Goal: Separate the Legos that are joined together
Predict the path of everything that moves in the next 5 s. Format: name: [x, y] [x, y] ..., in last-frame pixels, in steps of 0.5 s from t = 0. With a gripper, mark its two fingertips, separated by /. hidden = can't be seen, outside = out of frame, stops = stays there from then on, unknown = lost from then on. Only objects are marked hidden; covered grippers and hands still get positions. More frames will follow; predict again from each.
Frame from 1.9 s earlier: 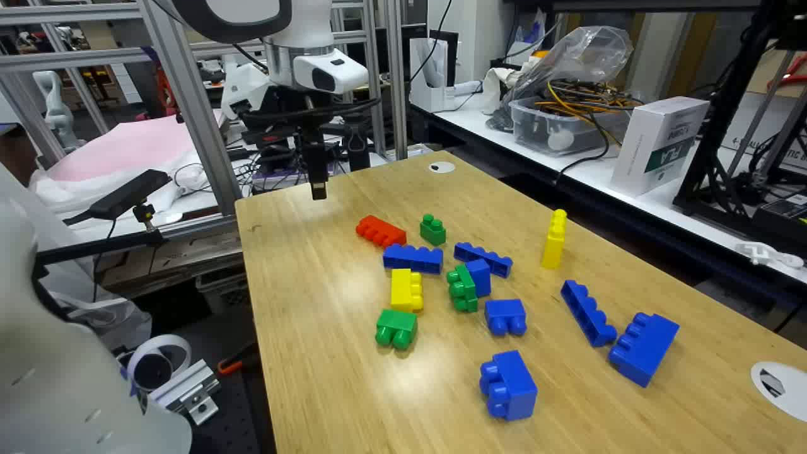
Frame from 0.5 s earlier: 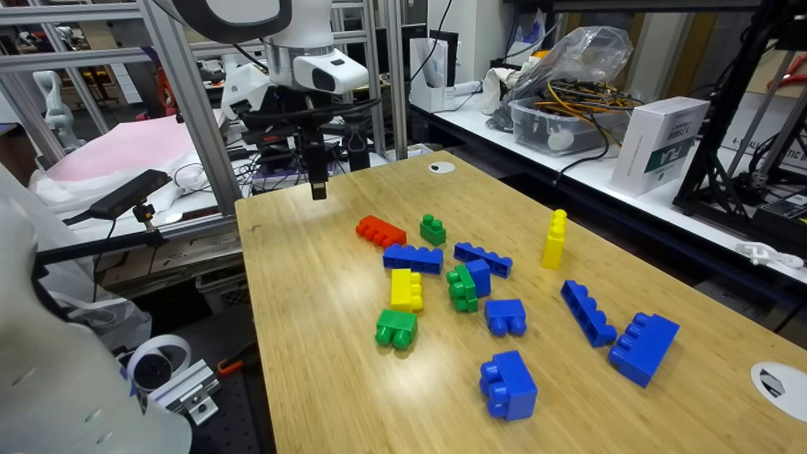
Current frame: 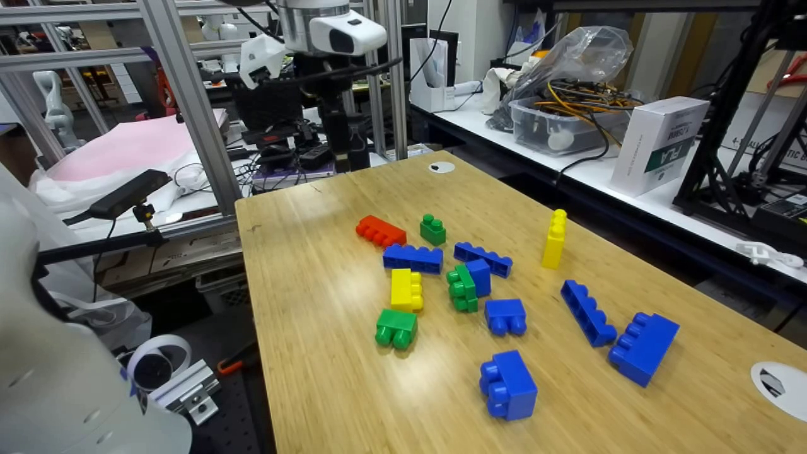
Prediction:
gripper: [345, 170]/[335, 146] [380, 167]/[366, 146] [406, 183]/[387, 163] [431, 195]/[399, 177] [441, 199]/[405, 182] [441, 199]/[405, 182] [458, 180]/[417, 169] [479, 184]/[428, 180] [500, 219]/[446, 218] [495, 241]/[443, 240] [493, 260]/[442, 261]

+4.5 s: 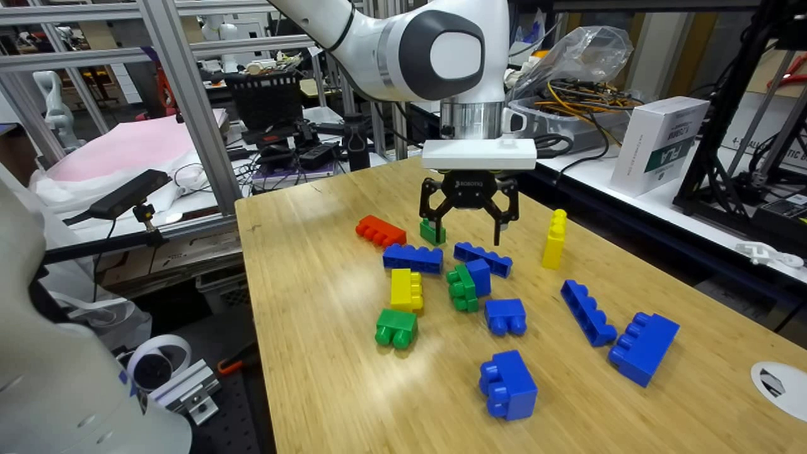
small blue block: [477, 277] [477, 277] [477, 277] [477, 277] [477, 277] [477, 277] [477, 277] [477, 277] [477, 277] [474, 269] [454, 257]
narrow green block: [458, 281] [458, 281] [458, 281] [458, 281] [458, 281] [458, 281] [458, 281] [458, 281] [460, 281] [459, 276] [439, 265]
narrow green block: [465, 294] [465, 294] [465, 294] [465, 294] [465, 294] [465, 294] [465, 294] [466, 294] [467, 294] [466, 285] [446, 273]
gripper: [495, 243]/[442, 242] [494, 260]/[443, 262] [498, 266]/[448, 270] [498, 266]/[448, 270] [496, 266]/[448, 272] [491, 276]/[444, 284] [487, 275]/[441, 283] [484, 281]/[439, 289] [479, 283]/[450, 289] [476, 281]/[457, 286] [446, 258]/[428, 263]

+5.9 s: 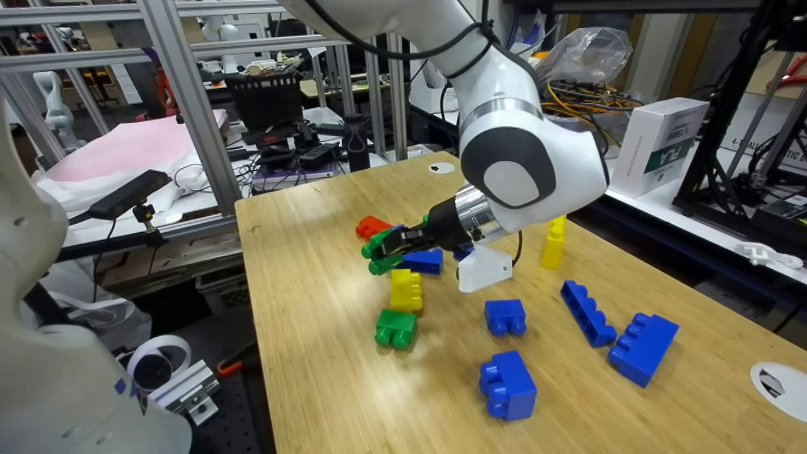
small blue block: [397, 245] [405, 245] [410, 246] [403, 253] [399, 271] [402, 280] [386, 292] stops
narrow green block: [376, 247] [384, 246] [388, 248] [381, 255] [377, 273] [381, 282] [367, 296] [362, 300] stops
narrow green block: [386, 259] [392, 259] [396, 260] [390, 266] [386, 285] [389, 295] [378, 310] stops
wide yellow block: [406, 290] [406, 290] [406, 290] [406, 290] [415, 300] [424, 313] [436, 328] [461, 333] [482, 322] stops
square green block: [396, 329] [396, 329] [396, 329] [396, 329] [396, 331] [395, 334] [392, 346] stops
square blue block: [506, 317] [506, 317] [506, 317] [506, 317] [506, 317] [506, 317] [506, 317] [507, 317] [525, 322] stops
gripper: [393, 255]/[379, 257] [392, 252]/[379, 249] [407, 257]/[393, 253] [397, 264]/[384, 260] [395, 282]/[382, 278] [399, 300]/[385, 295] [408, 322]/[392, 314] [437, 328]/[419, 322] [474, 292]/[441, 289] [478, 261]/[429, 260] [460, 260]/[411, 258]

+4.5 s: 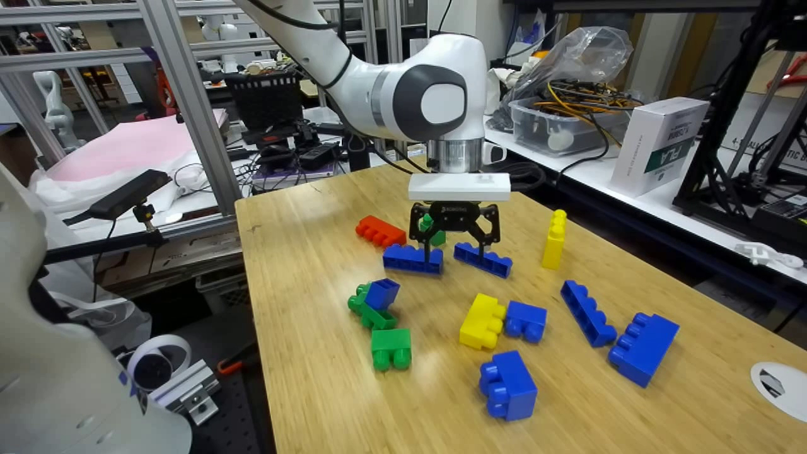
small blue block: [381, 295] [381, 295] [381, 295] [381, 295] [381, 295] [382, 295] [385, 296] [395, 295] [411, 289] [420, 279] hidden
narrow green block: [375, 314] [375, 314] [375, 314] [375, 314] [375, 314] [376, 314] [378, 315] [398, 317] [416, 309] [428, 298] hidden
gripper: [479, 261]/[431, 260] [461, 260]/[412, 258] [434, 263]/[387, 254] [413, 281]/[368, 269] [405, 291]/[360, 277] [408, 299]/[364, 285] [406, 300]/[377, 292] [405, 299]/[388, 295] [423, 291]/[406, 289] [433, 276]/[416, 274] [420, 270]/[404, 269]

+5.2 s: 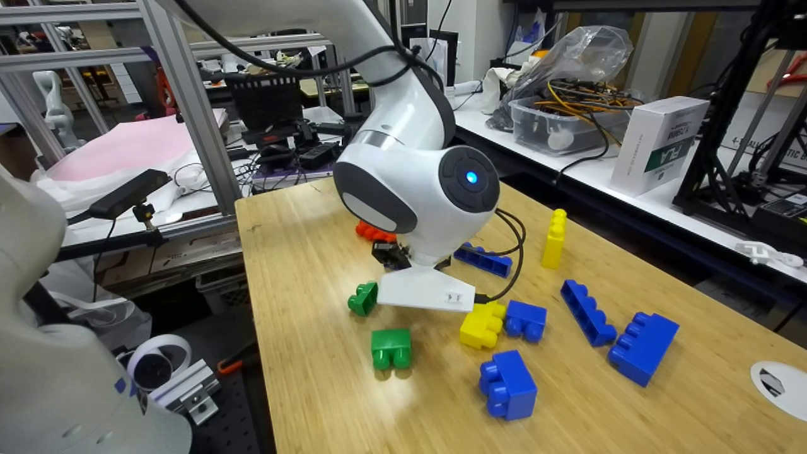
small blue block: hidden [371, 265] [358, 250] [389, 267] [407, 275] hidden [407, 271] [403, 279] [401, 285] [404, 283] [406, 279]
narrow green block: hidden [369, 282] [354, 267] [388, 282] [416, 288] [428, 288] stops
gripper: [410, 270]/[393, 268] [373, 260]/[357, 258] [359, 252]/[345, 249] [395, 265]/[380, 263] [413, 267]/[398, 266] [436, 257]/[418, 257] [427, 255]/[408, 256] [415, 281]/[396, 282] stops

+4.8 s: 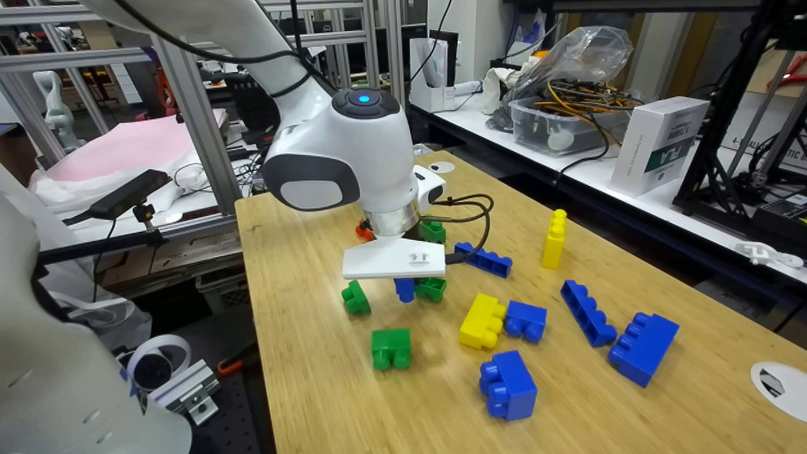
small blue block: [405, 281] [408, 275] [411, 269] [383, 270] [375, 272] [369, 286] [365, 295] stops
narrow green block: [356, 299] [356, 299] [356, 299] [356, 299] [356, 299] [349, 300] [342, 301] stops
gripper: [417, 281]/[399, 282] [420, 274]/[403, 275] [422, 264]/[405, 267] [391, 269]/[374, 272] [381, 270]/[364, 273] [386, 270]/[357, 276] [394, 266]/[350, 275] [407, 258]/[363, 269] [461, 253]/[414, 262] [507, 256]/[457, 258] [511, 254]/[462, 249]

